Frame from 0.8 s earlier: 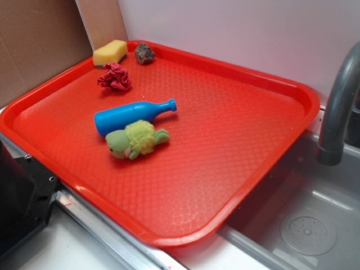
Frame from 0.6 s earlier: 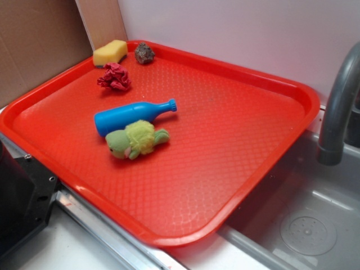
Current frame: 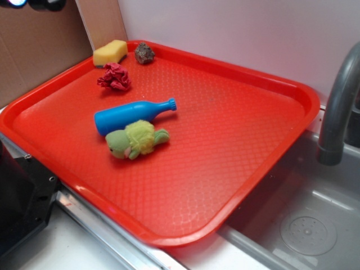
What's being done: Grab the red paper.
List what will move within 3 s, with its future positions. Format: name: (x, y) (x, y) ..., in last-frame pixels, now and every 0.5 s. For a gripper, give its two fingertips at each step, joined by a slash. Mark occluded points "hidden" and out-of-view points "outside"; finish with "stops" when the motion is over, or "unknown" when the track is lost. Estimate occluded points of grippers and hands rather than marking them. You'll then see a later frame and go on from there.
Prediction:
crumpled red paper: (115, 77) (115, 77) (115, 77) (116, 76) (116, 79) (113, 87) (107, 97)
black robot gripper: (17, 6)/(38, 8) (72, 41)/(93, 47) (102, 74)/(120, 85) (99, 64)/(118, 75) (100, 66)/(118, 77) (103, 84)/(120, 96) (96, 93)/(111, 105)

